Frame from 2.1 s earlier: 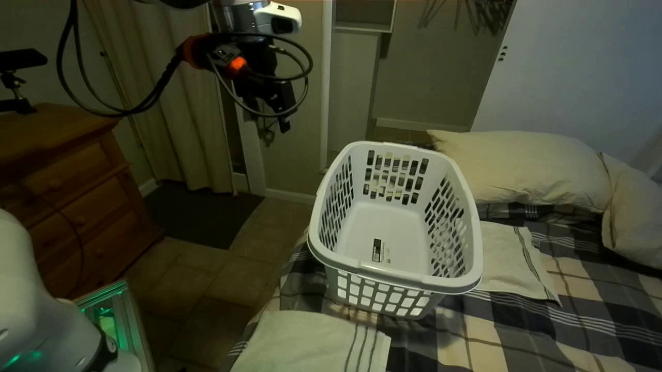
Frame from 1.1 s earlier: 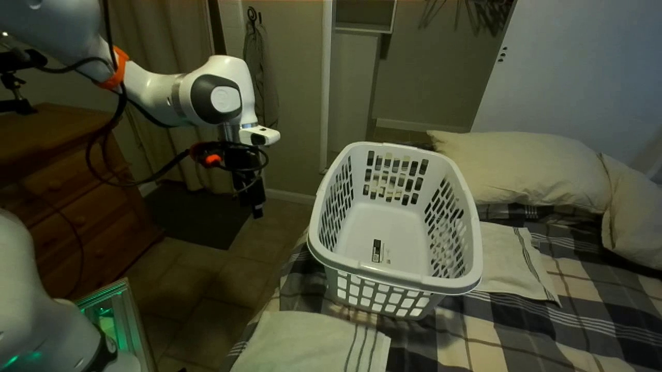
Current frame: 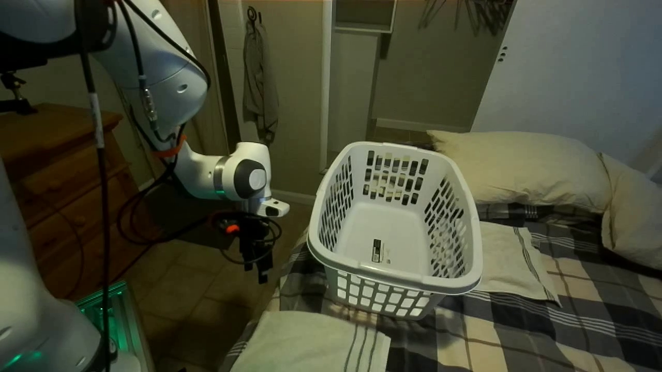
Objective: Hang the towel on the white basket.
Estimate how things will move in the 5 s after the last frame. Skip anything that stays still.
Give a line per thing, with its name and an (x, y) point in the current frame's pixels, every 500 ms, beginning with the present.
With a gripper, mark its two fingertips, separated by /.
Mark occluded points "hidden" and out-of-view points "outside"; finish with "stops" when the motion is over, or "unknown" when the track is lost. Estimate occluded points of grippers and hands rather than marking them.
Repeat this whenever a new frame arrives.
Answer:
gripper: (264, 281)/(251, 270) (254, 289)/(241, 280) (257, 306)/(244, 301) (270, 309)/(258, 306) (268, 323)/(261, 322) (266, 328)/(265, 328) (270, 318)/(267, 319) (276, 308)/(267, 310) (274, 315)/(263, 315) (271, 326)/(264, 327) (270, 328)/(269, 328)

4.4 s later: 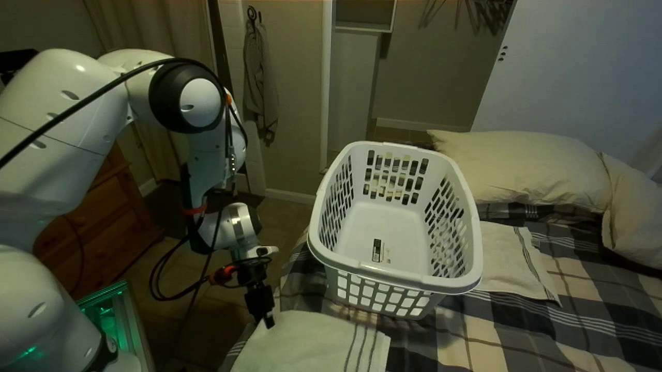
white striped towel: (312, 349) (312, 349) (307, 345) (302, 339) (296, 319) (289, 297) (287, 288) (286, 267) (286, 236) (290, 224) (295, 211)
gripper: (271, 325)/(263, 326) (270, 328)/(268, 329) (267, 319)/(266, 319) (261, 293)/(261, 293) (262, 262)/(262, 261) (263, 230)/(263, 229) (264, 225)/(264, 224) (269, 206)/(270, 205) (282, 187)/(283, 186) (292, 165)/(294, 163) (295, 158)/(298, 156)

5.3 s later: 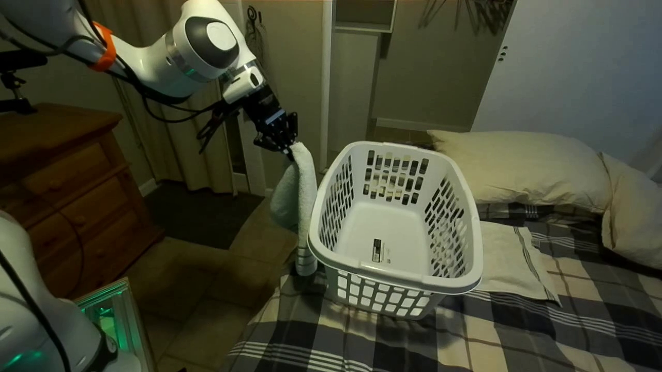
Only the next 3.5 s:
white striped towel: (297, 205) (306, 200) (316, 195) (324, 193) (319, 214) stops
gripper: (296, 158)/(298, 156) (324, 143)/(326, 141) (349, 150)/(352, 148) (371, 153)/(374, 151) (378, 160)/(389, 151) (361, 156)/(386, 135) (319, 145)/(343, 125) (300, 148)/(323, 131)

